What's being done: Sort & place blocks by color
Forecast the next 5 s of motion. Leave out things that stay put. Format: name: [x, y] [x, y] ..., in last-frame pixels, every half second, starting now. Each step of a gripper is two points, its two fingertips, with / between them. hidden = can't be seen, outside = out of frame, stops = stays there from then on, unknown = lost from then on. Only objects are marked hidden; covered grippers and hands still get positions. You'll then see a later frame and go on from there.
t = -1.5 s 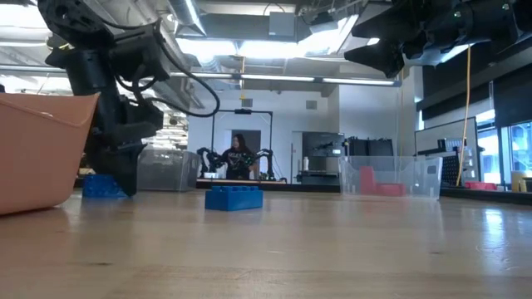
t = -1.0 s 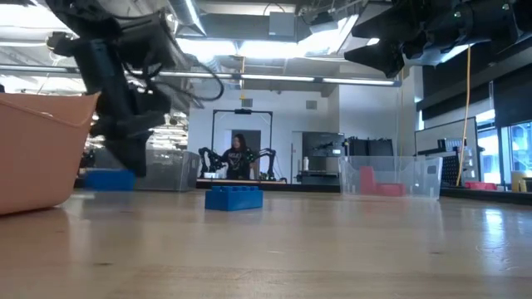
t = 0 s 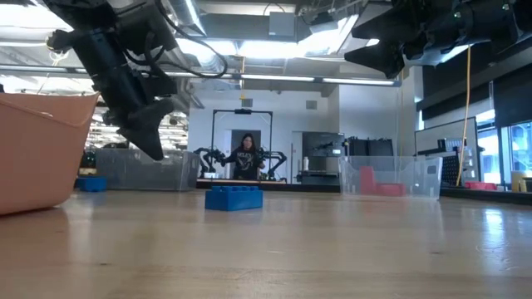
robot's left gripper: [160, 157]/[162, 157] [117, 154]/[125, 161] [104, 157]/[114, 164] [102, 174]/[113, 181] [100, 178]/[110, 184] [102, 177]/[112, 183] [115, 169]/[123, 175] [108, 172]/[116, 178] [114, 174]/[122, 180] stops
robot's right gripper: [350, 34]/[343, 57] [350, 36]/[344, 59] [350, 36]/[344, 59] [350, 36]/[344, 59] [350, 36]/[344, 59] [350, 36]/[344, 59] [349, 41]/[343, 63] [339, 49]/[334, 70] stops

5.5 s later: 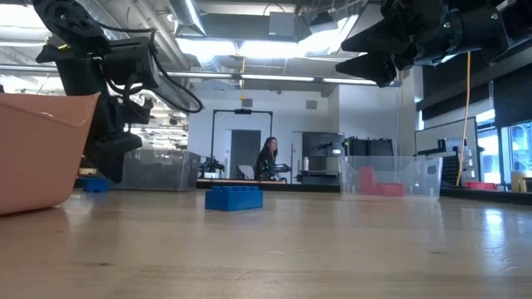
blue toy block: [92, 184] [92, 184] [92, 184] [97, 181] [115, 161] [152, 126] [191, 87] [189, 104] [174, 133] hidden hidden
robot's left gripper: [111, 174]/[119, 180] [106, 175]/[114, 181] [103, 178]/[111, 183] [102, 183]/[102, 183] [121, 159]/[121, 159] [164, 118]/[164, 118] [199, 72]/[199, 72] [194, 99]/[194, 99] [171, 145]/[171, 145] [157, 160]/[157, 160] [155, 160]/[163, 160]

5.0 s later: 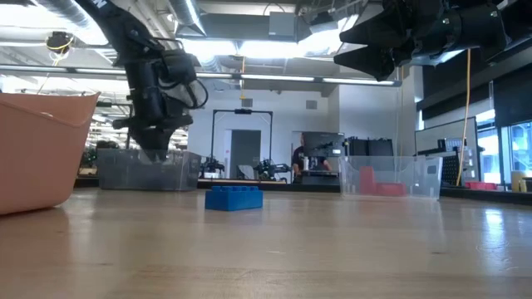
blue toy block: hidden hidden hidden hidden hidden hidden hidden hidden [453, 140] [278, 44] [256, 37]
robot's left gripper: [155, 160]/[163, 160] [206, 78]/[212, 71] [194, 51]/[192, 40] [191, 43]/[189, 32] [191, 40]/[187, 28] [191, 41]/[188, 29] [191, 41]/[188, 29] [191, 42]/[188, 31] [191, 44]/[188, 35] [191, 41]/[188, 30] [215, 52]/[211, 33]
robot's right gripper: [337, 39]/[332, 60] [337, 38]/[332, 60] [336, 31]/[331, 53] outside/[334, 21] [520, 43]/[501, 92] outside outside outside [433, 143]/[415, 147] [260, 27]/[258, 39] [243, 22]/[244, 34]

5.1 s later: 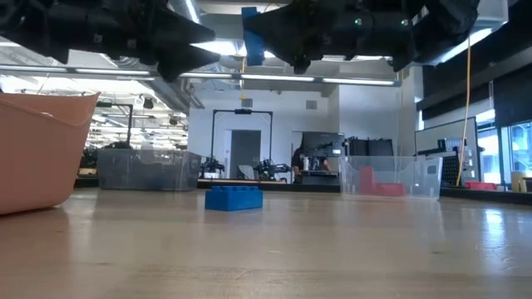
blue toy block: [253, 36] [253, 18] [253, 24] [253, 32] [230, 41] [192, 45] [179, 60] [178, 83] [176, 109] [171, 138] [167, 167]
robot's left gripper: [221, 55]/[217, 36] [245, 51]/[242, 30] [270, 39]/[271, 16] [268, 47]/[270, 38] [250, 64]/[253, 58] [196, 59]/[196, 51] [196, 66]/[196, 59] [186, 95]/[193, 93] [153, 141]/[162, 140] [149, 154]/[161, 155] [160, 143]/[174, 141]
robot's right gripper: [243, 24]/[244, 35] [245, 4]/[246, 17] [243, 9]/[244, 22] [242, 15]/[243, 28] [255, 21]/[261, 46] outside/[310, 23] outside/[313, 27] [316, 5]/[312, 36] [314, 16]/[311, 46] stops

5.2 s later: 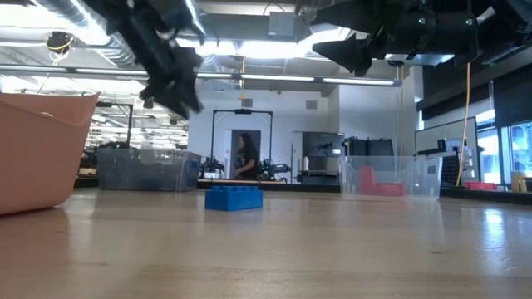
blue toy block: [234, 198] [234, 198] [234, 198] [234, 198] [234, 198] [234, 198] [231, 195] [226, 194] [221, 194] [216, 112] [185, 83]
robot's left gripper: [186, 118]/[198, 113] [205, 60]/[201, 40] [200, 63]/[197, 46] [201, 92]/[209, 80] [231, 119]/[248, 117] [237, 167]/[257, 168] [240, 186]/[263, 187] [239, 201]/[261, 204] [235, 199]/[249, 204] [238, 129]/[244, 132] [200, 78]/[204, 77]

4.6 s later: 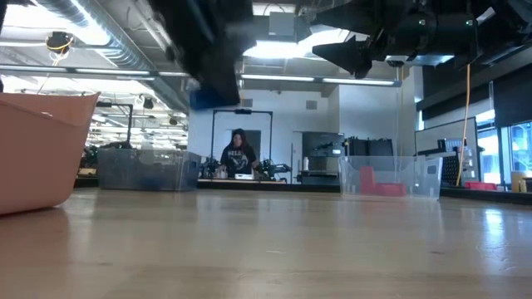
blue toy block: [214, 96] [177, 80] [171, 65] [171, 65] [169, 102] [166, 139] [163, 168] [161, 177] stops
robot's left gripper: [233, 101]/[238, 103] [202, 78]/[205, 75] [194, 53]/[193, 47] [194, 54]/[193, 48] [187, 86]/[192, 84] [172, 144]/[178, 144] [171, 151]/[181, 152] [194, 115]/[203, 108] [204, 32]/[199, 14] [194, 23]/[188, 7] [178, 46]/[172, 38]
robot's right gripper: [314, 19]/[311, 49] [315, 18]/[311, 49] [321, 9]/[310, 41] [321, 12]/[309, 44] [318, 17]/[310, 48] [317, 21]/[310, 50] [317, 21]/[310, 51] [317, 21]/[310, 51] [317, 21]/[310, 51] [315, 23]/[310, 52] [323, 16]/[316, 48]

